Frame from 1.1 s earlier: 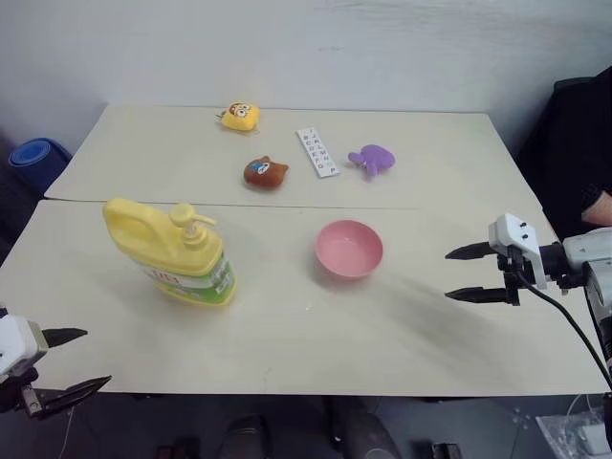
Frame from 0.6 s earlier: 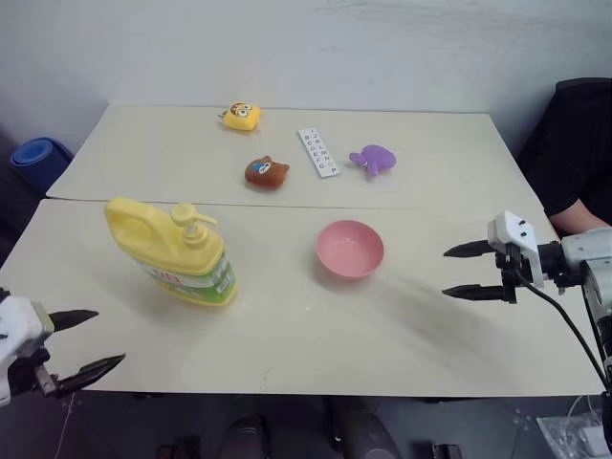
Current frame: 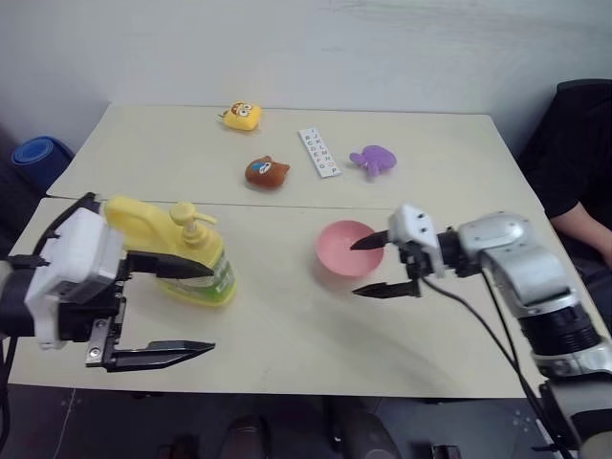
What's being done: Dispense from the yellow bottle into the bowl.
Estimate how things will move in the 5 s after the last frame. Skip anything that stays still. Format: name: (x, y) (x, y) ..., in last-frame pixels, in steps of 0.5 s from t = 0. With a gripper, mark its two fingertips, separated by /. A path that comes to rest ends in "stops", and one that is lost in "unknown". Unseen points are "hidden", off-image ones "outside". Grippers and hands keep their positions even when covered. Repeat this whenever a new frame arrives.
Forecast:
pink bowl: (349, 250) (349, 250) (349, 250) (336, 240) (301, 223) (258, 221) (243, 217) (244, 219) (245, 221) (244, 223) (263, 231)
left gripper: (214, 273)/(216, 344) (231, 260)/(235, 325) (240, 244)/(246, 307) (204, 199)/(216, 262) (155, 149)/(170, 197) (176, 188)/(179, 200) (186, 195)/(187, 200) (191, 196)/(192, 201) (196, 205)/(197, 209) (201, 212)/(202, 215) (168, 175)/(173, 193)
right gripper: (349, 249)/(352, 292) (334, 254)/(329, 282) (334, 263)/(329, 282) (328, 260)/(324, 268) (306, 245)/(301, 257) (269, 246)/(267, 260) (259, 244)/(257, 258) (262, 248)/(261, 261) (264, 250)/(264, 263) (263, 252)/(264, 265) (279, 259)/(280, 272)

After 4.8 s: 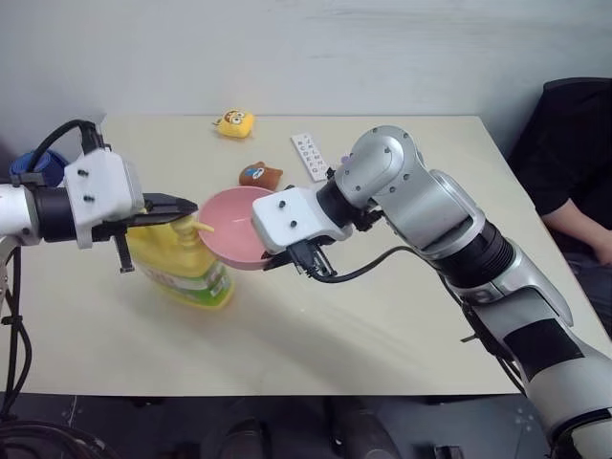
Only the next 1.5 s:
pink bowl: (241, 228) (295, 237) (334, 259) (334, 262)
left gripper: (197, 205)/(198, 208) (123, 130)/(137, 169) (106, 269)/(114, 339) (94, 279)/(106, 347)
right gripper: (262, 256)/(263, 270) (305, 264)/(305, 274) (336, 286)/(335, 293) (352, 242)/(359, 282)

